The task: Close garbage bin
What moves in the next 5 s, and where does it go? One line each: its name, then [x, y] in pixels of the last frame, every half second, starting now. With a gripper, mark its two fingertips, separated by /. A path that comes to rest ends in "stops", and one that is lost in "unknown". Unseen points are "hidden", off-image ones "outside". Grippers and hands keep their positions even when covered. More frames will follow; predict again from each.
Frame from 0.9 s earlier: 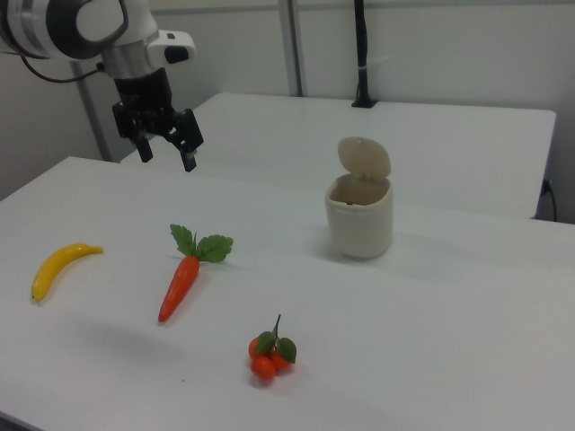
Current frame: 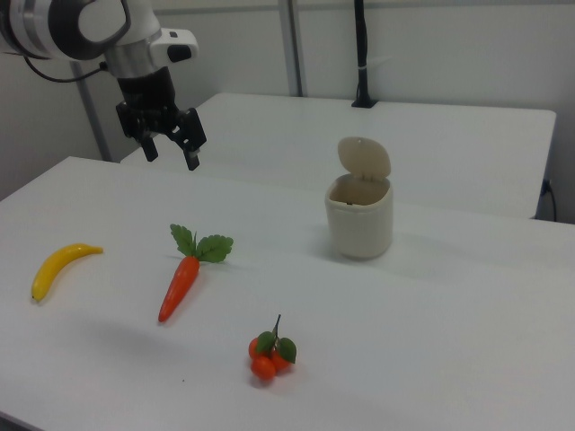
gripper: [194, 166]/[156, 159] [181, 169]/[171, 166] [186, 160]/[186, 160] [203, 150]/[203, 150] [244, 129]/[244, 129] [288, 99]/[288, 99] [320, 87]/[320, 87] [350, 96]/[350, 96] [359, 121]/[359, 121] [360, 133]/[360, 133] [360, 141]/[360, 141]

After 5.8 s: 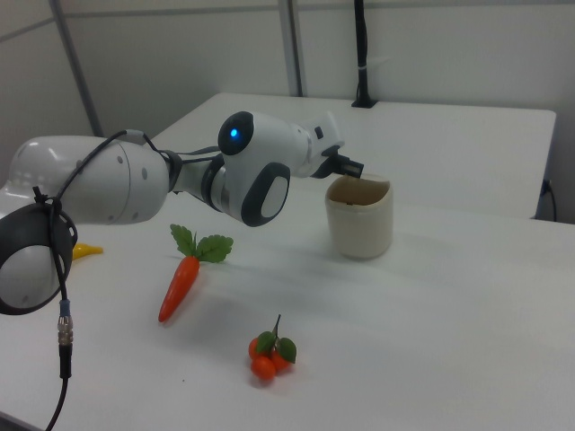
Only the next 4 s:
cream garbage bin lid: [360, 177] [359, 184] [358, 189] stops
gripper: [358, 170]/[358, 170] [355, 185]/[355, 185] [354, 191]/[354, 191] [354, 191]/[354, 191] [348, 172]/[348, 171] [303, 173]/[301, 173] [234, 177]/[203, 162] [174, 164]/[135, 148] [184, 163]/[144, 150]

